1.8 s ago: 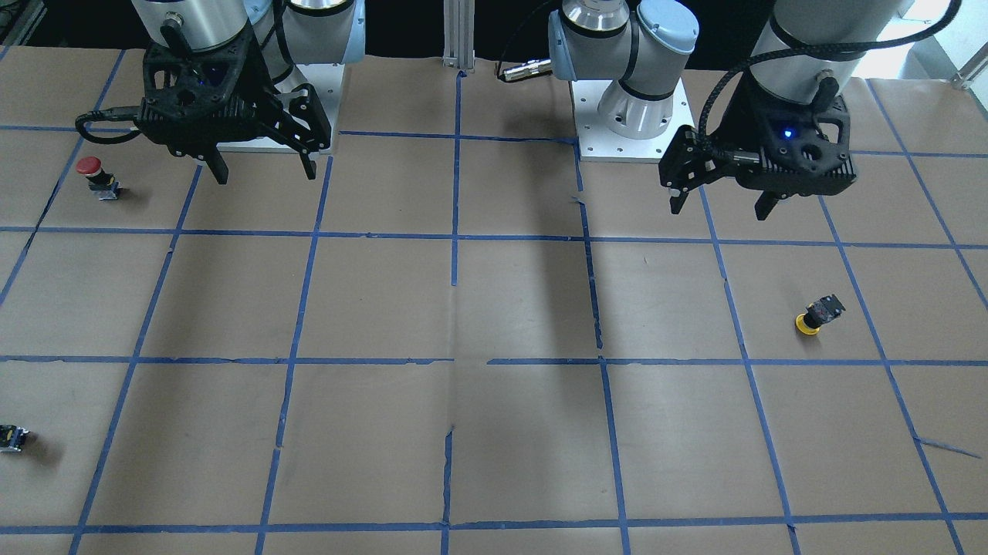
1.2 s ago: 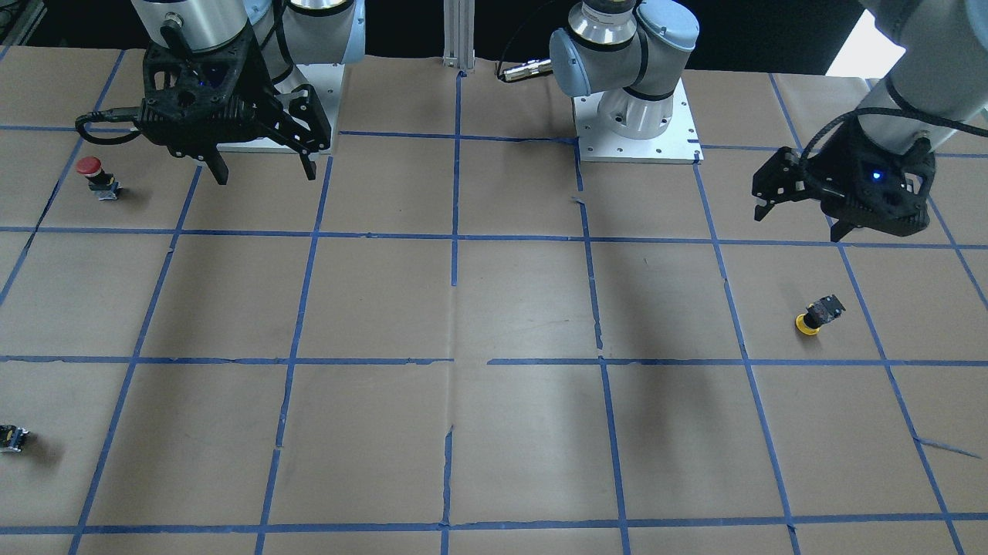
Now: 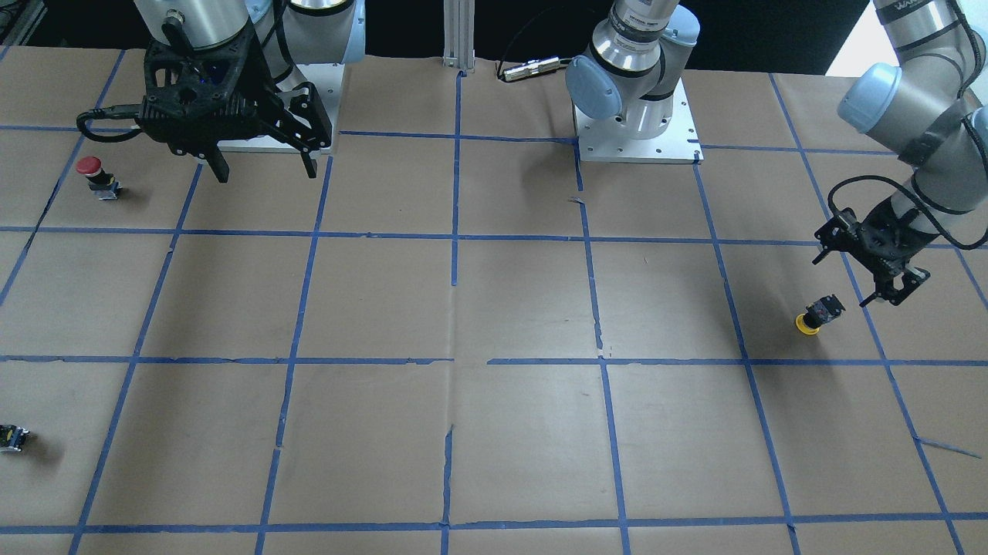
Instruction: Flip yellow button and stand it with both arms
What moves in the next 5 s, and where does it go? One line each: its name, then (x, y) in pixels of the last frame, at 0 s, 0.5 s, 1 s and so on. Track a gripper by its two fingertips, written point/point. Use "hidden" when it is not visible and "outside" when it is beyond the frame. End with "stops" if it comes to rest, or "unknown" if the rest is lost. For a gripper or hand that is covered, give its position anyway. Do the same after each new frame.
yellow push button: (820, 315) (820, 315) (820, 316) (820, 318) (787, 306) (721, 280) (610, 217) (517, 137) (473, 90) (469, 81) (468, 77)
robot's left gripper: (861, 299)/(817, 261) (863, 319)/(822, 280) (852, 325)/(815, 286) (839, 320)/(819, 298) (829, 322)/(811, 304) (747, 281)/(729, 262) (634, 222)/(620, 200) (535, 147)/(527, 116) (489, 99)/(488, 63) (487, 95)/(486, 58) (486, 88)/(485, 50)
robot's right gripper: (310, 170)/(230, 174) (310, 170)/(230, 174) (311, 170)/(231, 174) (311, 170)/(231, 174) (308, 172)/(228, 176) (286, 181)/(210, 185) (281, 176)/(236, 200) (378, 119)/(365, 166) (412, 93)/(406, 139) (369, 67)/(387, 119) (439, 56)/(437, 105)

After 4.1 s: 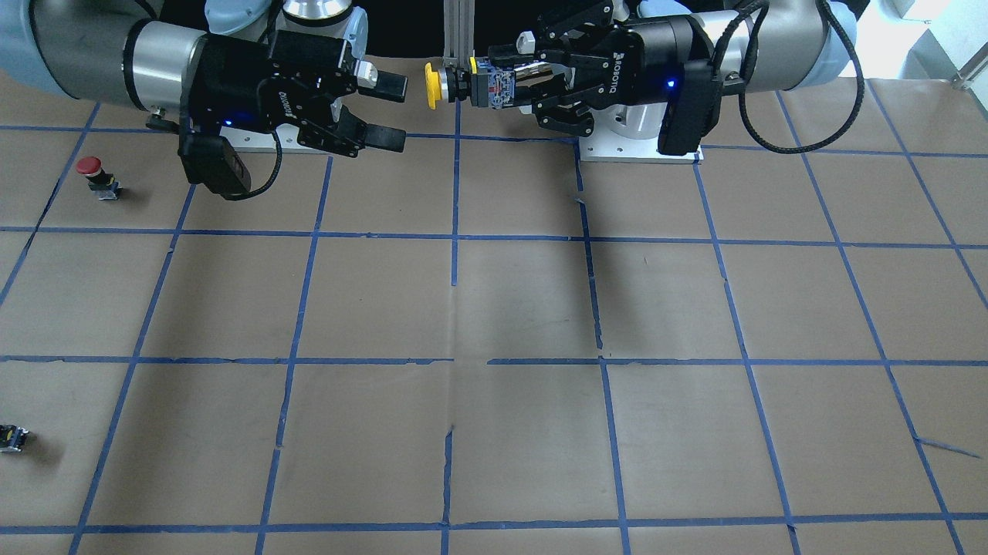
yellow push button: (469, 85) (469, 81) (468, 77) (467, 72) (465, 67) (463, 61) (400, 87) (267, 148) (134, 209) (69, 249) (63, 270)
robot's left gripper: (488, 98)/(487, 61) (487, 94)/(486, 57) (486, 87)/(485, 49) (486, 83)/(485, 44) (486, 79)/(485, 39) (495, 95)/(495, 16) (509, 110)/(502, 39) (556, 162)/(527, 114) (606, 207)/(557, 177) (693, 237)/(622, 225) (726, 224)/(653, 223)
robot's right gripper: (403, 88)/(403, 135) (377, 68)/(392, 119) (446, 52)/(443, 101) (458, 51)/(454, 92) (460, 49)/(457, 72) (458, 44)/(455, 68) (390, 123)/(379, 137) (258, 184)/(236, 182) (130, 217)/(107, 207) (57, 269)/(35, 258) (56, 289)/(36, 280)

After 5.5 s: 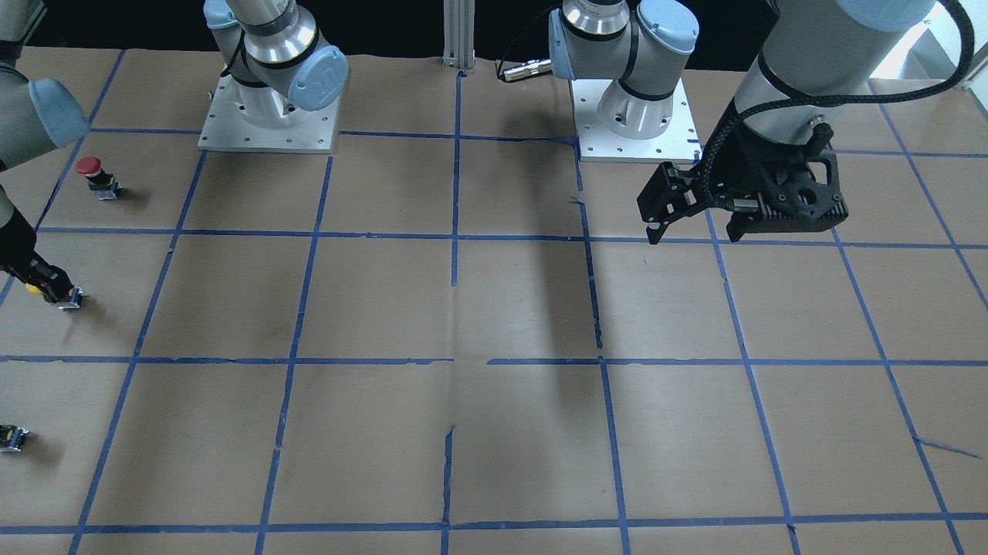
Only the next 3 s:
robot's left gripper: (727, 235)/(654, 237) (725, 237)/(652, 240) (715, 233)/(641, 237) (711, 230)/(637, 233) stops
robot's right gripper: (62, 295)/(44, 285) (58, 299)/(19, 277) (48, 298)/outside (65, 273)/outside (199, 213)/(121, 202) (316, 164)/(235, 168) (328, 164)/(247, 171)

